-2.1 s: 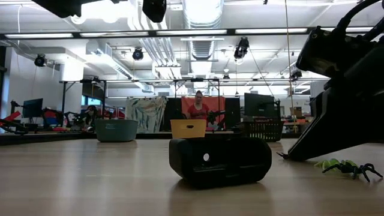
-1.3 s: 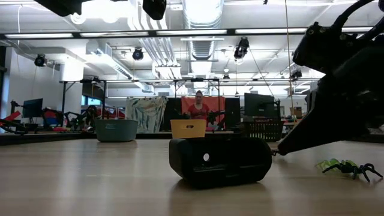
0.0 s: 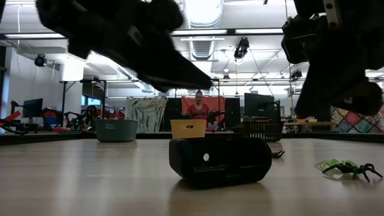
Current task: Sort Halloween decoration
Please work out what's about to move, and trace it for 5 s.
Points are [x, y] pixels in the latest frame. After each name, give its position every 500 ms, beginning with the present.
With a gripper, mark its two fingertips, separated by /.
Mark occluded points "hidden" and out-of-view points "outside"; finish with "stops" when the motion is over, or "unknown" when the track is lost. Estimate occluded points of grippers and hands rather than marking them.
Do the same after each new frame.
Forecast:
dark brown toy spider: [274, 155] [274, 155] [274, 155] [272, 148] [271, 147] [272, 148] [271, 149] hidden [254, 135] [210, 99] [191, 88]
robot's left gripper: [204, 84]/[203, 81] [250, 122]/[250, 122] [255, 139]/[255, 139] [258, 156]/[258, 156] [256, 159]/[256, 159] [256, 161]/[256, 161] [256, 160]/[256, 160] [254, 154]/[254, 154] [223, 121]/[223, 121] [160, 46]/[160, 46] [137, 33]/[137, 33]
robot's right gripper: [300, 116]/[300, 116] [317, 123]/[317, 123] [302, 144]/[304, 145] [285, 138]/[295, 147] [274, 146]/[286, 155] [266, 138]/[277, 149] [268, 151]/[276, 158] [270, 151]/[270, 151] [260, 135]/[260, 135] [208, 98]/[208, 98] [198, 84]/[198, 84]

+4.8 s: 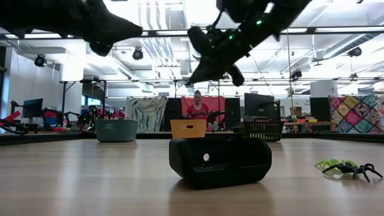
dark brown toy spider: [188, 83] [195, 95] hidden hidden hidden hidden hidden hidden hidden hidden hidden
robot's left gripper: [142, 32]/[142, 32] [138, 34]/[138, 34] [140, 35]/[140, 35] [141, 38]/[141, 38] [149, 48]/[149, 48] [169, 35]/[169, 35] [199, 25]/[199, 25] [205, 16]/[205, 16] [206, 14]/[206, 14] [206, 14]/[206, 14] [205, 18]/[205, 18]
robot's right gripper: [191, 83]/[191, 83] [207, 91]/[207, 91] [192, 108]/[193, 108] [188, 103]/[193, 105] [212, 86]/[215, 91] [289, 38]/[278, 50] [368, 70]/[352, 74] [362, 97]/[351, 100] [338, 121]/[330, 121] [335, 158]/[328, 156] [324, 148]/[319, 146]

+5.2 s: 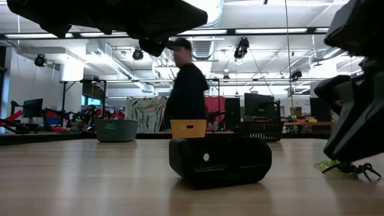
green toy spider: [335, 166] [295, 157] [295, 157] [295, 157] [295, 157] [295, 157] [295, 157] [294, 157] [289, 156] [279, 142] [264, 121]
black toy spider: [351, 171] [344, 168] stops
robot's left gripper: [205, 19]/[205, 19] [205, 18]/[205, 18] [219, 45]/[219, 45] [248, 119]/[248, 119] [259, 116]/[259, 116] [258, 117]/[258, 117] [259, 110]/[259, 110] [256, 103]/[256, 103] [250, 67]/[250, 67] [244, 26]/[244, 26] outside
robot's right gripper: [341, 159]/[334, 157] [289, 139]/[288, 138] [297, 115]/[297, 118] outside [325, 138]/[322, 137] [304, 134]/[294, 131] [304, 143]/[294, 140] [296, 171]/[287, 162] [295, 171]/[291, 167] [292, 166]/[290, 164] [278, 136]/[277, 136]

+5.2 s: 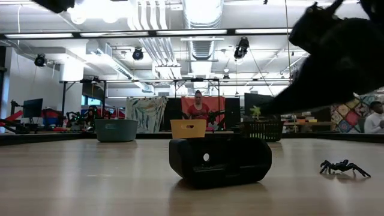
green toy spider: [259, 112] [239, 89] [228, 75] hidden hidden hidden hidden hidden hidden hidden hidden
robot's right gripper: [264, 118]/[264, 118] [232, 86]/[233, 87] [236, 87]/[238, 87] [258, 117]/[260, 117] [246, 108]/[255, 109] [241, 69]/[241, 81] [288, 57]/[289, 78] outside outside/[353, 119] [352, 162]/[326, 152] [341, 194]/[322, 179]

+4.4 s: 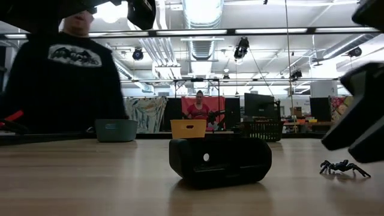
black toy spider: [344, 168] [337, 167] [330, 166] [318, 163] [293, 133] [211, 73] [196, 92] [190, 110] hidden hidden hidden
robot's left gripper: outside outside outside outside outside outside outside outside outside outside [99, 5]/[99, 5]
robot's right gripper: [355, 155]/[328, 146] [342, 192]/[322, 176] [337, 193]/[326, 184] [330, 181]/[324, 177] [297, 142]/[295, 140] [214, 74]/[216, 75] [196, 88]/[198, 89] [187, 112]/[191, 113] [182, 103]/[189, 106] [182, 76]/[184, 79] [236, 58]/[234, 63]

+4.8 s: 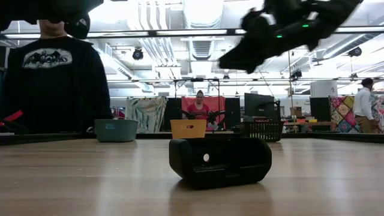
robot's left gripper: outside [95, 17]/[95, 17] [93, 34]/[93, 34] [92, 37]/[92, 37] [94, 45]/[94, 45] [96, 46]/[96, 46] [97, 52]/[97, 52] [98, 58]/[98, 58] [99, 63]/[99, 63] [99, 67]/[99, 67] [99, 71]/[99, 71]
robot's right gripper: [215, 63]/[214, 67] [260, 49]/[257, 54] [287, 42]/[281, 47] [299, 51]/[292, 55] [301, 62]/[293, 62] [299, 62]/[293, 65] [303, 59]/[297, 65] [298, 64]/[295, 71] stops

